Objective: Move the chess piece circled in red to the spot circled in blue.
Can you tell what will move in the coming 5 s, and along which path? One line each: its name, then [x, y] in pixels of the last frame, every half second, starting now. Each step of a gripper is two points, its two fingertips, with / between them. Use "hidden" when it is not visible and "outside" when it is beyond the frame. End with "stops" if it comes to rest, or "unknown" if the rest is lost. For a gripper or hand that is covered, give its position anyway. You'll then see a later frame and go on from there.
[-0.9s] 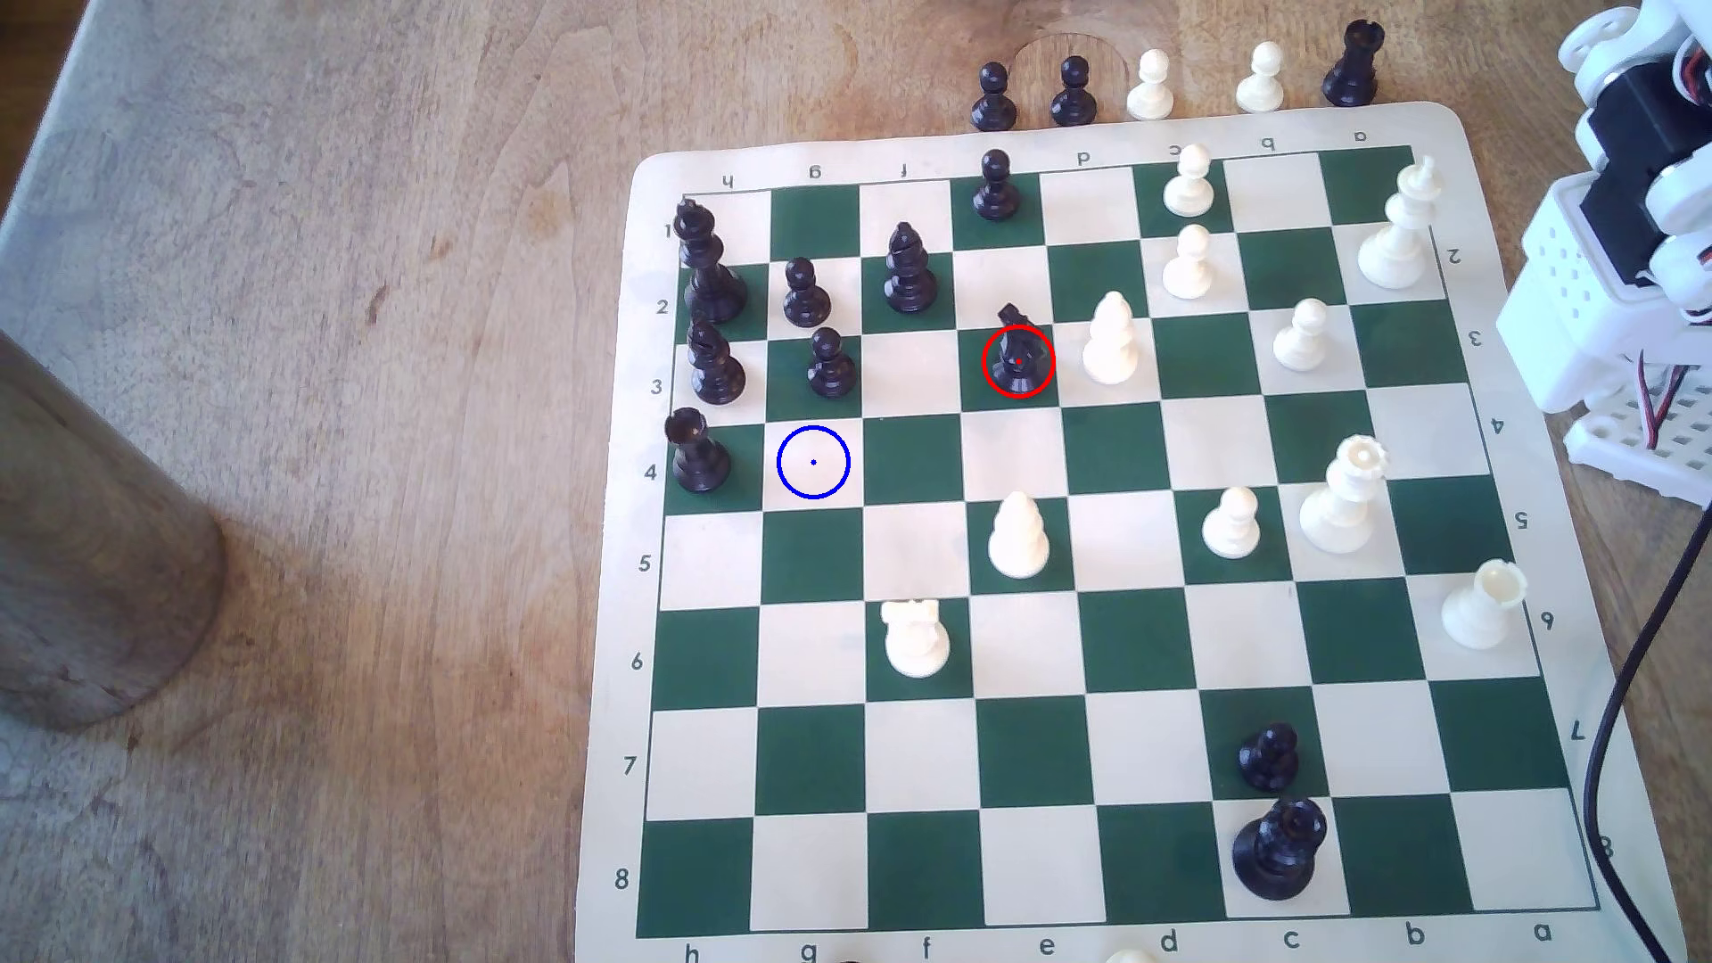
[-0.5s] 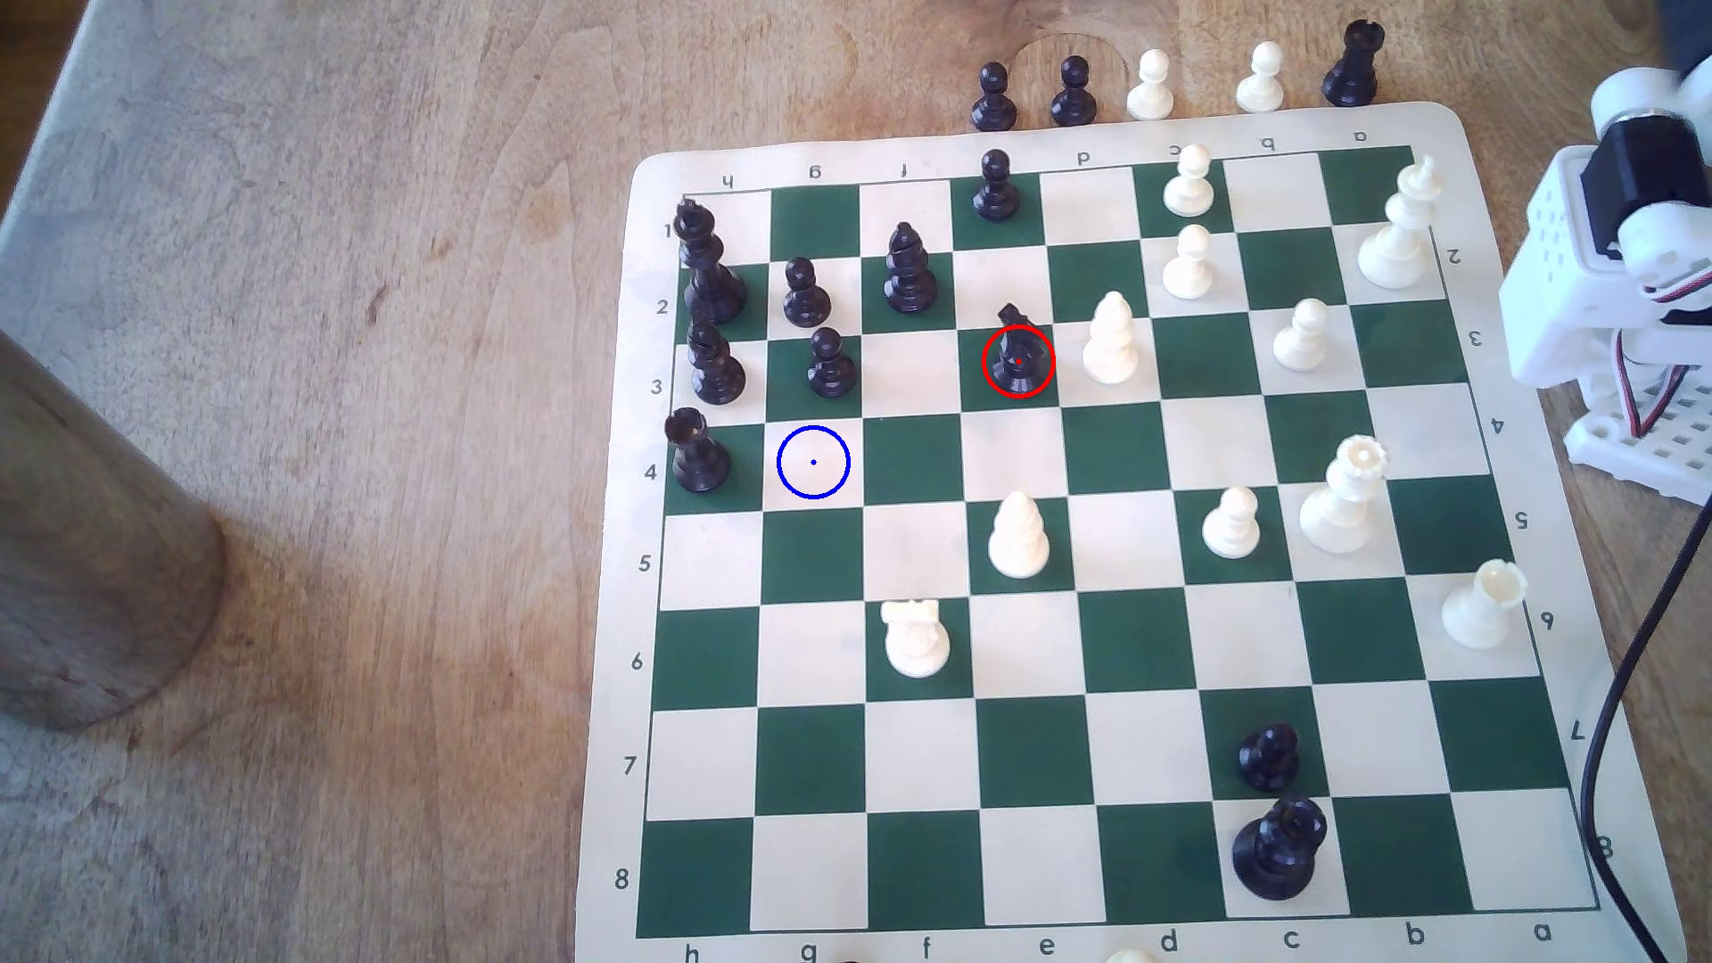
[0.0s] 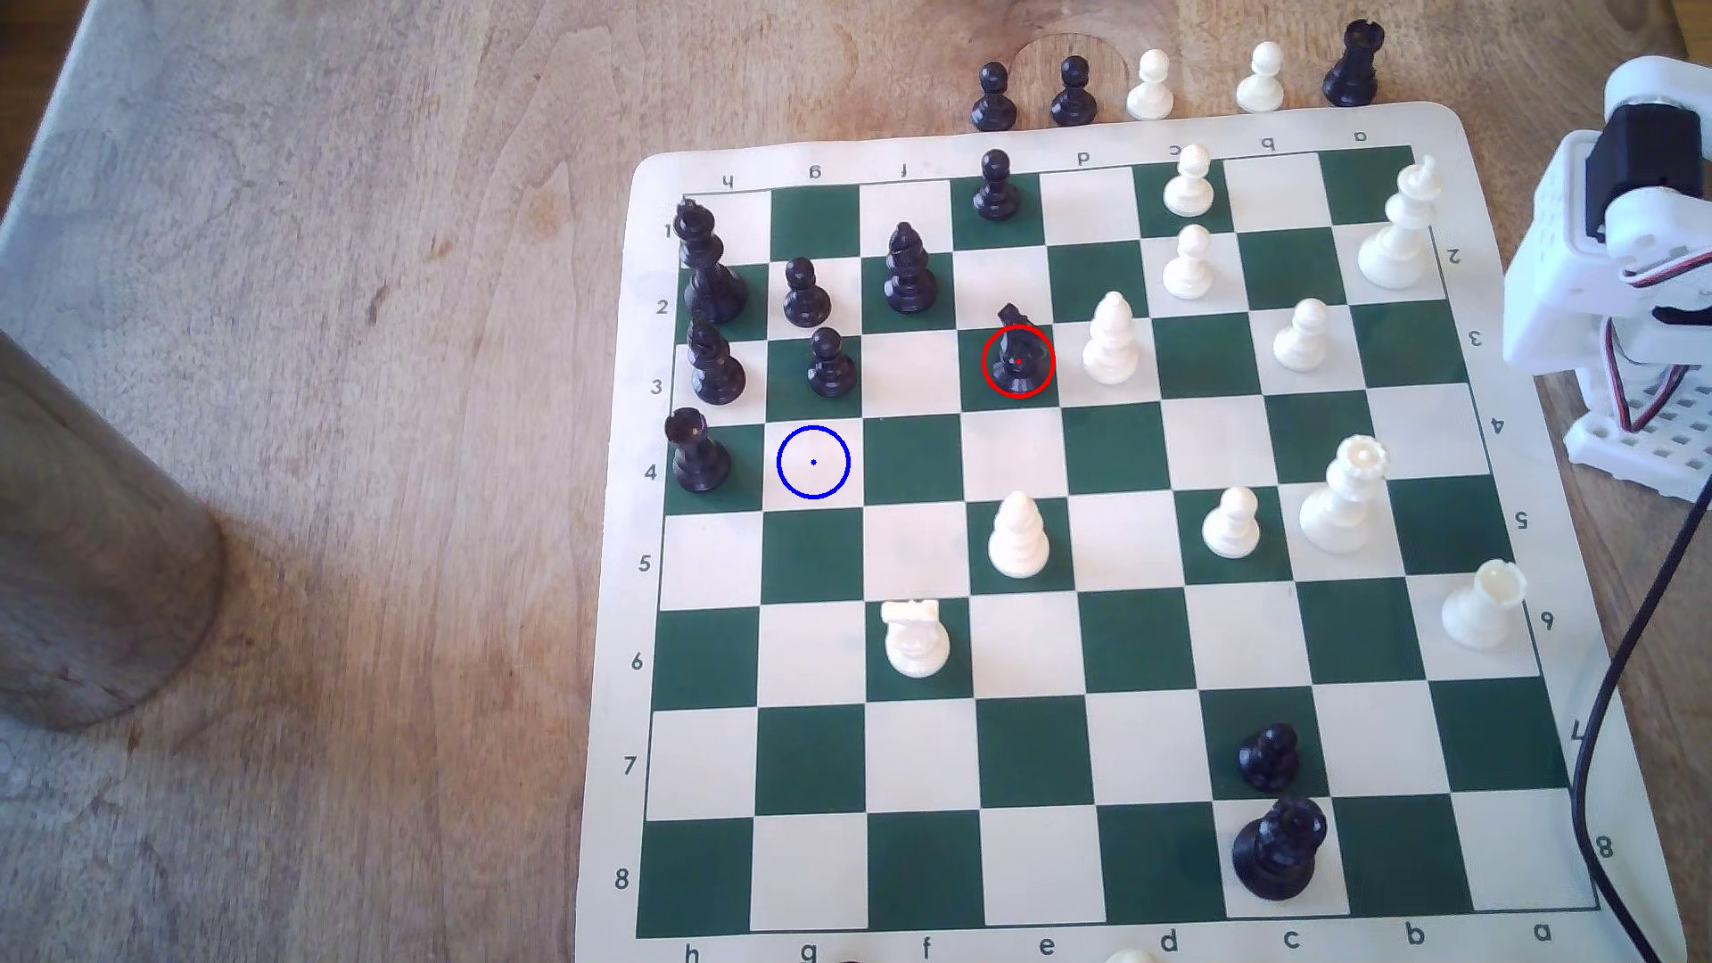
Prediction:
black chess knight: [1017, 350] [1017, 350] [1017, 350] [1017, 350] [1017, 350] [1017, 350] [1020, 349] [995, 340] [883, 358] [813, 401] [808, 431]
gripper: outside outside [1098, 18]/[1098, 18] [1035, 170]/[1020, 195] [1001, 234]/[984, 259] [1008, 303]/[992, 328] [1008, 319]/[997, 335] [1001, 299]/[997, 304] [853, 303]/[850, 309] [770, 396]/[767, 402] [795, 410]/[792, 416]

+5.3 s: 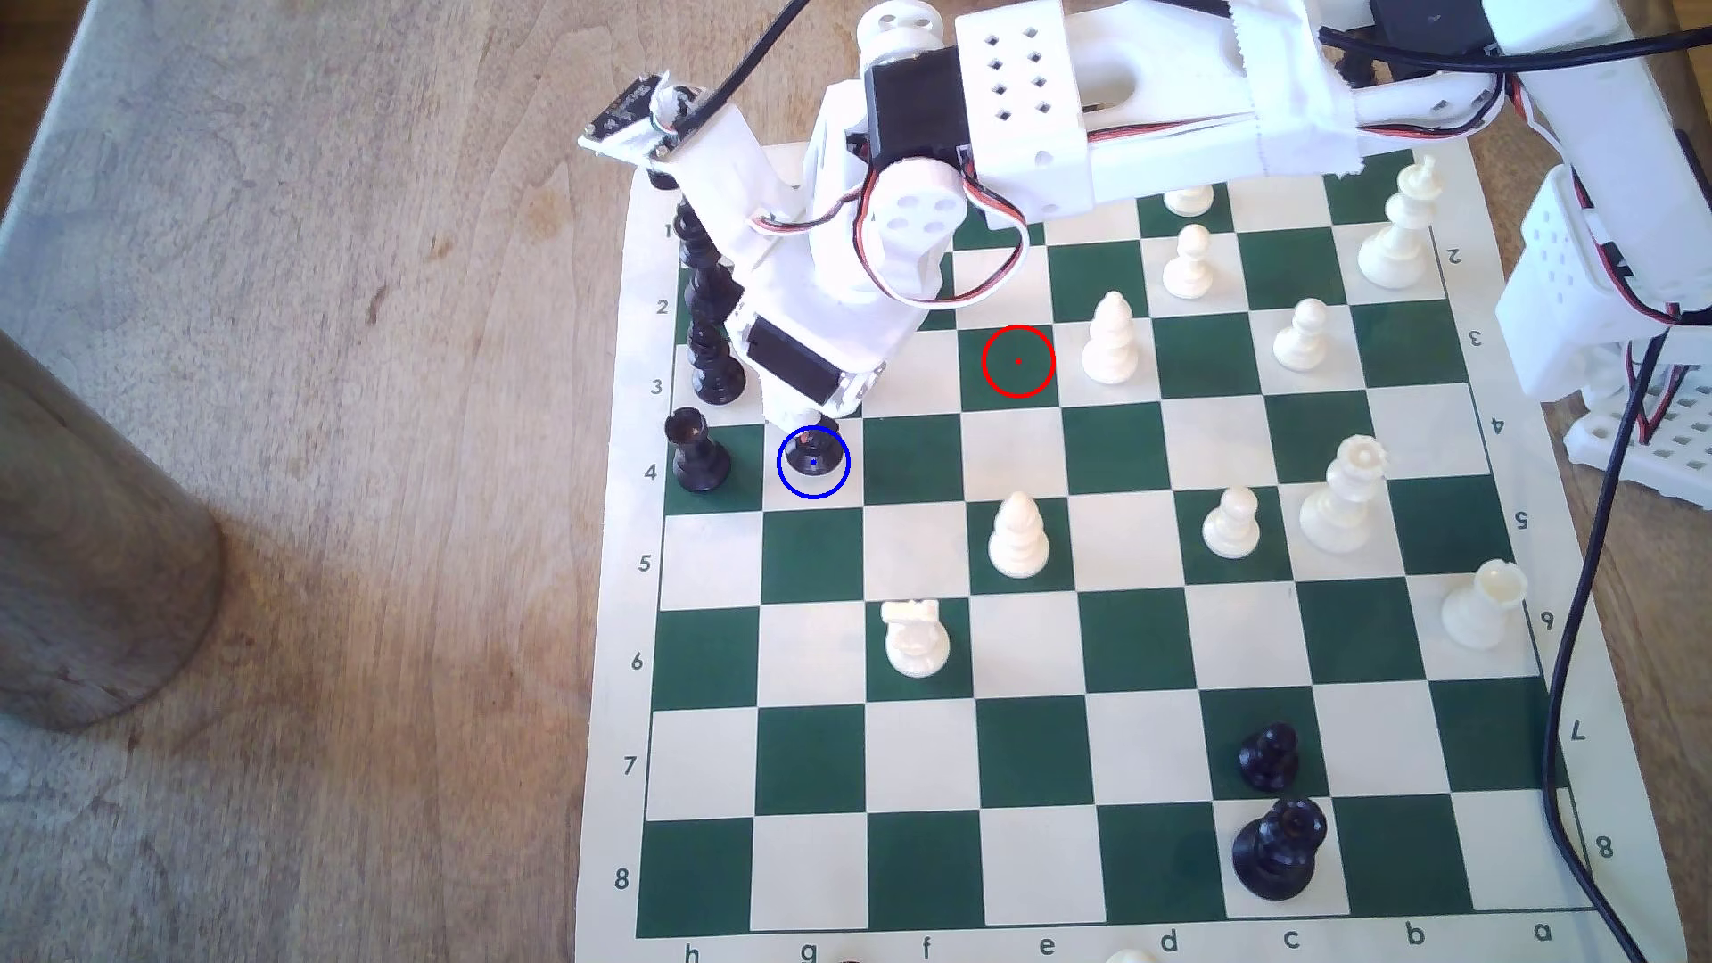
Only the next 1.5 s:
gripper: [796, 411]/[793, 417] [801, 427]/[798, 432] [801, 427]/[787, 454] [848, 436]/[826, 482]

